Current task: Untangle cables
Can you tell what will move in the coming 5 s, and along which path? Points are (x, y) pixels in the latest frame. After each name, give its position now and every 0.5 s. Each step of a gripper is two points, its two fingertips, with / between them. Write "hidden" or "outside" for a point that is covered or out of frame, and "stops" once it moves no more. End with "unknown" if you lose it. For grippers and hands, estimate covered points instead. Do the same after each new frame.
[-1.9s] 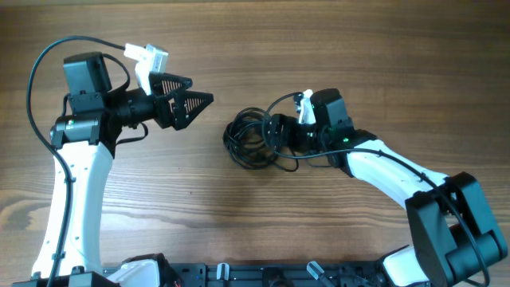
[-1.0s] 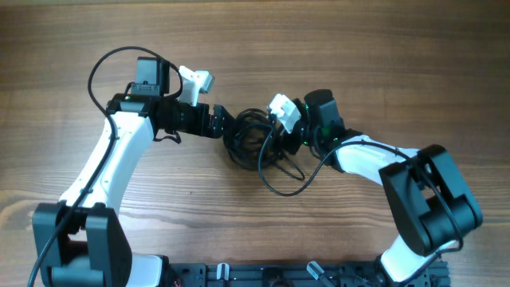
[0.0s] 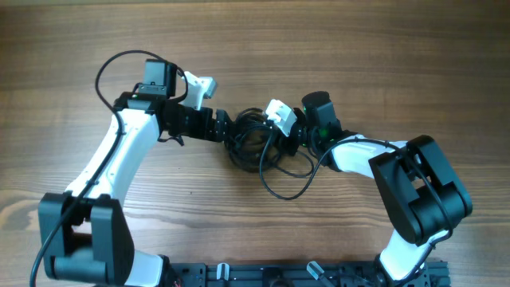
tangled black cables: (257, 141) (261, 142) (258, 138) (260, 140) (259, 139) (259, 139) (260, 130) (261, 125) (259, 126) (257, 124) (261, 128)
robot's left gripper: (209, 125)/(235, 129) (213, 130)/(242, 134) (210, 142)/(240, 143) (210, 149)/(240, 150) (217, 143)/(247, 144) (216, 147)/(247, 149) (213, 145)/(244, 146) (214, 136)/(246, 127) (209, 133)/(241, 122) (197, 141)/(231, 132) (195, 142)/(228, 133)
robot's right gripper: (261, 135)/(270, 119) (265, 129)/(267, 126) (261, 121)/(263, 118) (262, 135)/(268, 125) (264, 131)/(264, 130) (258, 122)/(258, 121) (265, 100)/(266, 99) (268, 109)/(269, 108) (266, 109)/(267, 109) (265, 103)/(265, 102) (289, 104)/(291, 105)

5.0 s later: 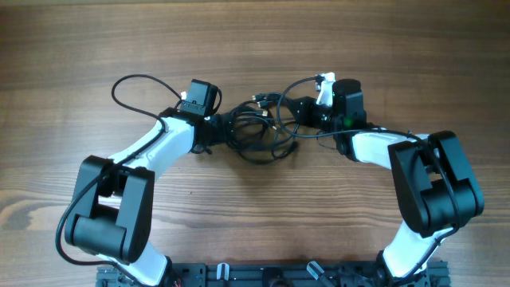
robot's left gripper: (195, 142)/(228, 133) (193, 142)/(227, 133) (214, 122)/(244, 135) (219, 121)/(247, 135) (214, 121)/(245, 130) (193, 129)/(227, 126) (201, 125)/(232, 111) (210, 118)/(239, 127) (214, 126)/(233, 134) (210, 132)/(230, 132) (210, 127)/(230, 128)
robot's right gripper: (289, 104)/(291, 105) (283, 105)/(309, 107) (286, 111)/(314, 104) (291, 123)/(320, 108) (303, 123)/(336, 115) (312, 119)/(346, 122) (312, 111)/(345, 119) (302, 106)/(335, 110) (298, 109)/(330, 111) (281, 125)/(309, 113) (304, 139)/(336, 127)

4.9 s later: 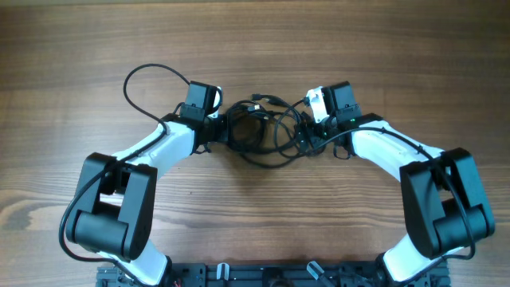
tangled black cables: (261, 131) (261, 131) (261, 131) (262, 129) (262, 128) (262, 122) (262, 120) (262, 121) (260, 128) (257, 124) (256, 116)
robot's left gripper: (209, 127)/(230, 128) (211, 127)/(229, 128) (211, 127)/(230, 128) (216, 129)/(231, 130) (225, 136)/(225, 136) (224, 138)/(226, 135) (223, 137)/(228, 133) (220, 130)/(235, 127) (227, 127)/(231, 127) (230, 106)/(231, 106) (238, 94)/(238, 94)
robot's right gripper: (300, 138)/(331, 125) (303, 128)/(336, 123) (289, 134)/(322, 127) (300, 142)/(334, 138) (309, 143)/(344, 152) (313, 130)/(344, 147) (299, 139)/(333, 134) (273, 141)/(292, 109) (268, 156)/(282, 124) (260, 148)/(274, 115) (252, 151)/(258, 112)

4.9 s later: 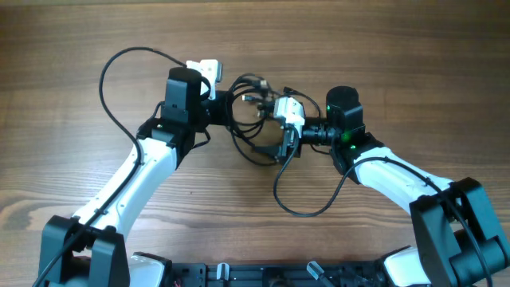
tangled black cables: (254, 116) (269, 114) (274, 105) (273, 94) (276, 92) (274, 94) (269, 96) (260, 96) (257, 100) (260, 105) (256, 108)
robot's left gripper: (232, 96)/(232, 96) (275, 92)/(276, 92) (254, 83)/(286, 96) (220, 81)/(256, 89) (231, 98)/(262, 125) (247, 106)/(265, 124) (261, 115)/(262, 116) (242, 100)/(242, 100) (257, 108)/(257, 108) (239, 105)/(239, 105) (212, 90)/(213, 90)
robot's right gripper: (252, 148)/(258, 109) (257, 146)/(263, 119) (258, 117)/(259, 115) (263, 94)/(264, 93) (263, 84)/(264, 83) (261, 89)/(262, 88) (261, 91)/(262, 89) (259, 96)/(262, 92) (259, 97)/(261, 93) (277, 85)/(277, 85) (304, 103)/(304, 103)

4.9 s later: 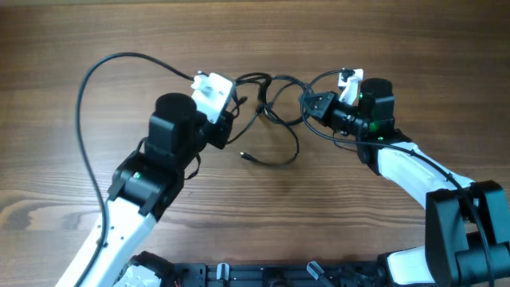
tangled black cables: (261, 108) (242, 106) (223, 104) (210, 104) (219, 107) (220, 107) (228, 108) (229, 110) (232, 111) (236, 112) (239, 108)
robot's left gripper: (227, 96)/(227, 96) (183, 85)/(183, 85) (144, 79)/(144, 79) (170, 80)/(170, 80) (193, 79)/(193, 79) (193, 79)/(194, 79) (207, 82)/(207, 82) (209, 89)/(210, 89) (212, 89)/(212, 89) (223, 91)/(223, 91) (217, 94)/(217, 94)
robot's right gripper: (302, 98)/(302, 99) (309, 115)/(311, 117) (310, 114)/(316, 119) (285, 108)/(304, 113) (244, 148)/(255, 115) (243, 139)/(251, 112) (236, 140)/(241, 121) (237, 140)/(243, 124) (237, 144)/(244, 124) (226, 152)/(229, 138) (242, 115)/(242, 115)

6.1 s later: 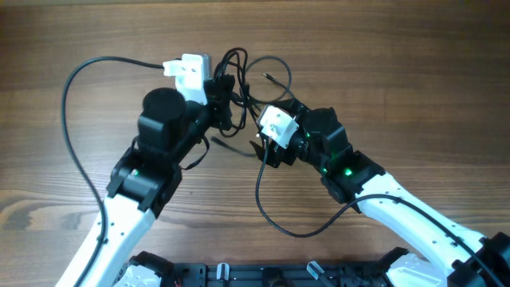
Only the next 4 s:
tangled black cables: (246, 97) (219, 96) (224, 129) (224, 141) (221, 145) (222, 145) (223, 145) (223, 145) (227, 143)
robot's left gripper: (230, 76)/(230, 76) (188, 71)/(188, 71) (218, 114)/(220, 114) (184, 133)/(220, 125) (172, 119)/(206, 111) (207, 110)/(226, 106) (226, 103)/(238, 102) (230, 103)/(240, 101) (203, 109)/(221, 102)
robot's right gripper: (252, 140)/(273, 104) (247, 135)/(269, 100) (259, 119)/(291, 94) (253, 131)/(282, 103) (242, 133)/(268, 104) (224, 131)/(245, 101) (220, 109)/(228, 97) (220, 101)/(220, 101) (228, 91)/(229, 91)

